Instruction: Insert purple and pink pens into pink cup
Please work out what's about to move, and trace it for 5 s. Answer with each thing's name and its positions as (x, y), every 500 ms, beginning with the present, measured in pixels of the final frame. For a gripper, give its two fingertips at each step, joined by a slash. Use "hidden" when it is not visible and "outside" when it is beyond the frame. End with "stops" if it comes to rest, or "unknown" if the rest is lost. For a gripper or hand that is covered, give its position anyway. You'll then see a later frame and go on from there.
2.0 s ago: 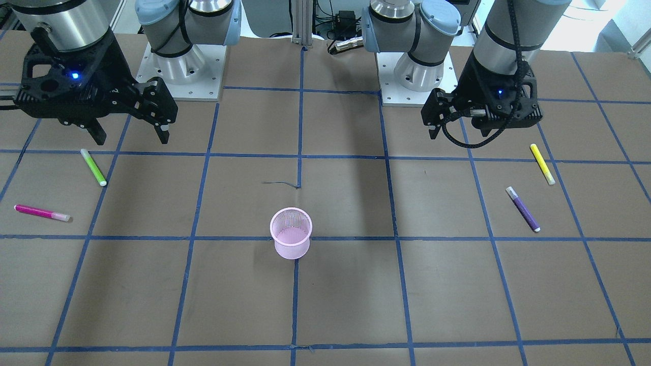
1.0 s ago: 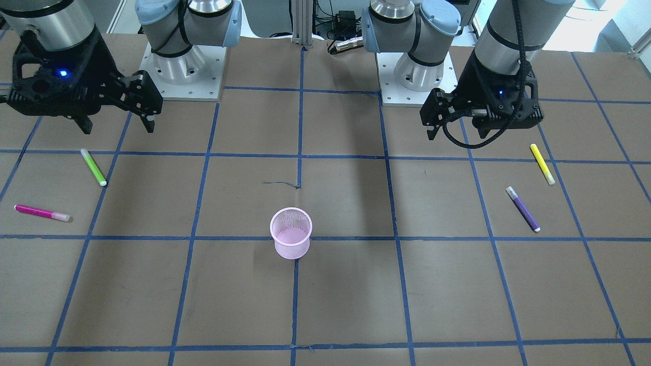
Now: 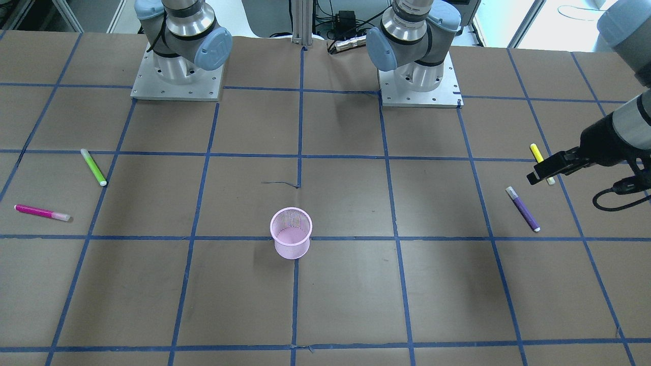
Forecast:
pink pen: (42, 212) (42, 212) (42, 212) (42, 212) (42, 212) (42, 212) (42, 212) (42, 213) (43, 213) (51, 213) (60, 213)
purple pen: (523, 209) (523, 209) (523, 209) (523, 209) (523, 209) (523, 209) (523, 209) (525, 209) (537, 206) (527, 204) (517, 202)
robot's left gripper: (560, 172)/(529, 181) (565, 189)/(535, 198) (564, 209)/(536, 217) (554, 218)/(527, 225) (548, 221)/(524, 228) (544, 222)/(522, 229) (539, 223)/(524, 228) (537, 225)/(532, 227) (554, 224)/(549, 226) (545, 222)/(538, 223) (525, 218)/(518, 219)
robot's right gripper: outside outside (3, 168)/outside (12, 184)/outside (38, 188)/(20, 222) (41, 192)/(23, 224) (38, 196)/(21, 226) (40, 204)/(29, 223) (40, 209)/(35, 218) (37, 209)/(32, 218) (45, 208)/(39, 218)

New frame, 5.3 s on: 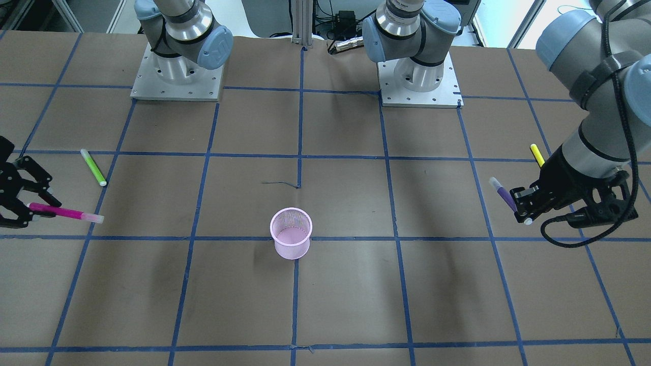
pink pen: (66, 212) (152, 209) (232, 207) (256, 215) (279, 224) (289, 229) stops
purple pen: (511, 201) (512, 202) (513, 202) (511, 203) (510, 204) (499, 207) (470, 216) (414, 218) (358, 221) (315, 225) (306, 234)
robot's left gripper: (526, 217)/(518, 218) (528, 219)/(520, 220) (528, 219)/(520, 220) (527, 221)/(519, 222) (525, 222)/(517, 223) (523, 222)/(515, 223) (487, 231)/(479, 232) (411, 236)/(403, 238) (352, 230)/(344, 232) (322, 236)/(314, 238) (313, 245)/(305, 246)
robot's right gripper: (78, 203)/(72, 214) (168, 195)/(164, 206) (233, 196)/(231, 206) (261, 207)/(260, 216) (266, 211)/(264, 221) (269, 201)/(264, 227) (247, 181)/(234, 216) (206, 141)/(178, 176) (203, 109)/(162, 138) (206, 106)/(152, 120) (202, 114)/(146, 116)

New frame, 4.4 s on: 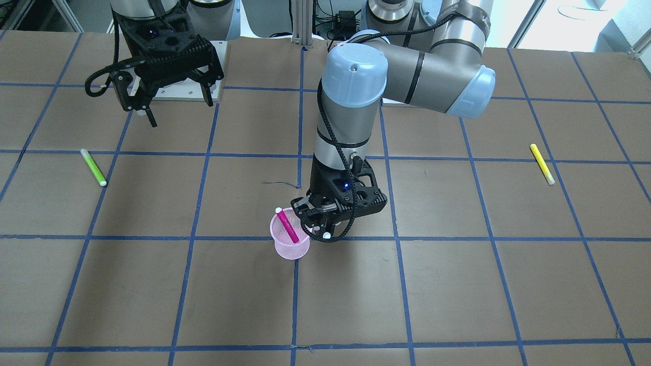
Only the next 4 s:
purple pen: (317, 223) (308, 233) (303, 235) (299, 236) stops
robot's left gripper: (328, 234)/(320, 236) (316, 244)/(308, 246) (312, 240)/(305, 242) (311, 238)/(303, 240) (322, 234)/(288, 241) (344, 230)/(302, 238) (411, 219)/(365, 220) (470, 182)/(424, 179) (476, 146)/(430, 144)
robot's right gripper: (207, 105)/(156, 123) (204, 112)/(148, 115) (186, 124)/(132, 122) (179, 132)/(126, 130) stops

